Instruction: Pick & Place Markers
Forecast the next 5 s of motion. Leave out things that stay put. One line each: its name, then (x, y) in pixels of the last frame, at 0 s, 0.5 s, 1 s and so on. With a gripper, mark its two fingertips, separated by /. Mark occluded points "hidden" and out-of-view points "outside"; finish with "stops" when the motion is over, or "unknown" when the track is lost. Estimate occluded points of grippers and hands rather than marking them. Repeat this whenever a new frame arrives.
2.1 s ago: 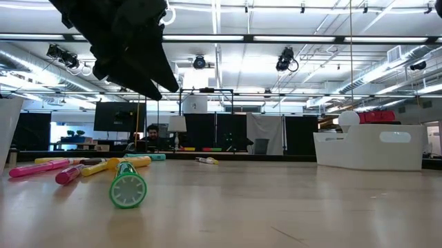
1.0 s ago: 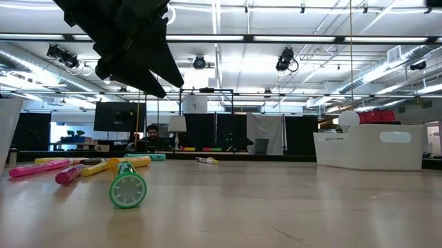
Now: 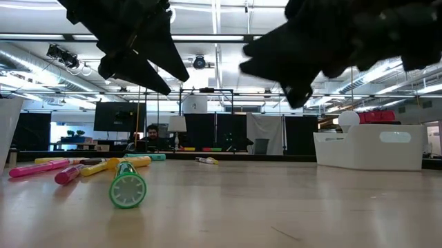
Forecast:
yellow highlighter: (59, 161) (59, 161) (59, 161) (59, 161) (59, 161) (59, 161) (59, 161) (58, 161) (62, 151) (78, 99) (6, 60)
robot's left gripper: (169, 92)/(187, 80) (174, 88)/(192, 73) (190, 78)/(209, 70) (146, 120)/(161, 126) (117, 126)/(128, 136) (99, 132)/(109, 140) (51, 155)/(69, 157) (59, 163)/(68, 164) (67, 155)/(69, 156) (107, 88)/(108, 87) outside
robot's right gripper: (243, 56)/(240, 70) (222, 125)/(228, 133) (222, 122)/(227, 132) stops

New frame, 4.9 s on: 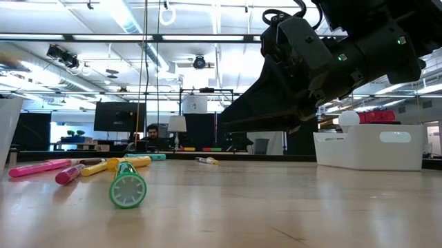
robot's left gripper: outside outside outside outside (111, 59)/(108, 55) (173, 102)/(175, 100) stops
robot's right gripper: (221, 121)/(226, 130) (217, 120)/(223, 129) (217, 120)/(223, 129) (217, 120)/(223, 129) (217, 120)/(223, 129) (212, 119)/(219, 127) (191, 128)/(201, 130) (193, 145)/(203, 145) (199, 152)/(209, 152) (201, 157)/(210, 156) (201, 167)/(211, 167)

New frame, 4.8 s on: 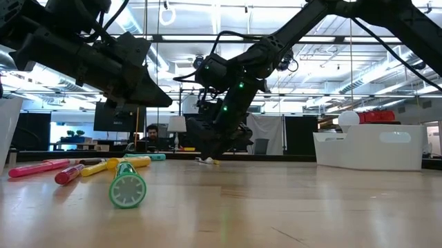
white marker with dark cap: (204, 161) (204, 161) (203, 161) (199, 161) (195, 161) (206, 152) (250, 121) hidden hidden hidden hidden
yellow highlighter: (214, 161) (222, 161) stops
robot's left gripper: (170, 104)/(172, 102) (170, 104)/(172, 102) (170, 104)/(172, 102) (170, 102)/(172, 100) (170, 102)/(172, 100) (170, 101)/(171, 99) (164, 94)/(166, 92) stops
robot's right gripper: (203, 160)/(213, 159) (200, 168)/(210, 168) (204, 166)/(208, 165) (187, 159)/(203, 160) (197, 178)/(204, 177) (208, 169)/(209, 169) (353, 59)/(353, 60) outside outside outside outside

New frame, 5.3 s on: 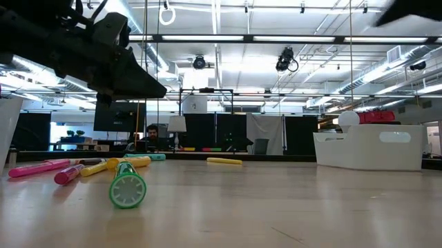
yellow highlighter: (224, 161) (224, 161) (224, 161) (222, 161) (220, 132) (221, 60) (221, 17) hidden hidden hidden hidden
robot's left gripper: (165, 94)/(166, 92) (165, 94)/(166, 92) (164, 95)/(166, 93) (164, 95)/(166, 93) (158, 75)/(158, 72) (144, 13)/(140, 7) (172, 18)/outside outside outside (52, 15)/(49, 9) outside
robot's right gripper: (375, 0)/(377, 27) (225, 86)/(236, 91) (214, 149)/(225, 150) (231, 174)/(236, 173) (236, 166)/(237, 166) (242, 97)/(242, 97) (225, 9)/(225, 11) (216, 2)/(216, 3) outside/(218, 0) outside/(217, 15) outside/(217, 19)

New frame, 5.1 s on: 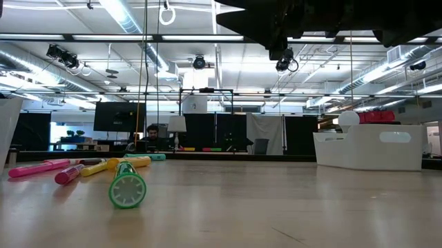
green marker: (127, 185) (127, 185) (127, 185) (127, 185) (128, 185) (152, 184) (257, 187) (384, 208) (351, 196) (319, 126) hidden
robot's left gripper: outside outside (50, 22)/outside (112, 68)/(118, 57) (125, 67)/(132, 53) stops
robot's right gripper: outside/(217, 19) outside/(217, 20) (213, 19)/(216, 38) (203, 64)/(210, 86) (115, 134)/(132, 145) (118, 161)/(109, 160) (187, 171)/(168, 171) (399, 172)/(324, 177) outside/(364, 237) (300, 100)/(297, 100) (359, 101)/(362, 101)

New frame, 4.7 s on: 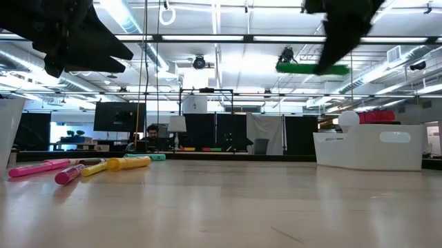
white marker with dark cap: (102, 162) (102, 162) (102, 162) (102, 162) (102, 162) (102, 162) (102, 162) (104, 162) (135, 143) hidden hidden
robot's left gripper: (125, 68)/(132, 56) (125, 68)/(132, 56) (125, 68)/(132, 56) (125, 68)/(132, 56) (135, 74)/(144, 63) (106, 134)/(118, 134) (107, 150)/(119, 152) (112, 165)/(118, 167) (133, 155)/(135, 155) (222, 38)/(222, 38) (222, 20)/(222, 19)
robot's right gripper: (317, 76)/(318, 76) (361, 132)/(364, 132) (347, 152)/(353, 153) (337, 126)/(350, 132) (293, 0)/(292, 21) (243, 34)/(243, 53) (233, 36)/(235, 55) (233, 34)/(234, 53) (241, 36)/(241, 54) (228, 68)/(231, 83) (237, 44)/(238, 62)

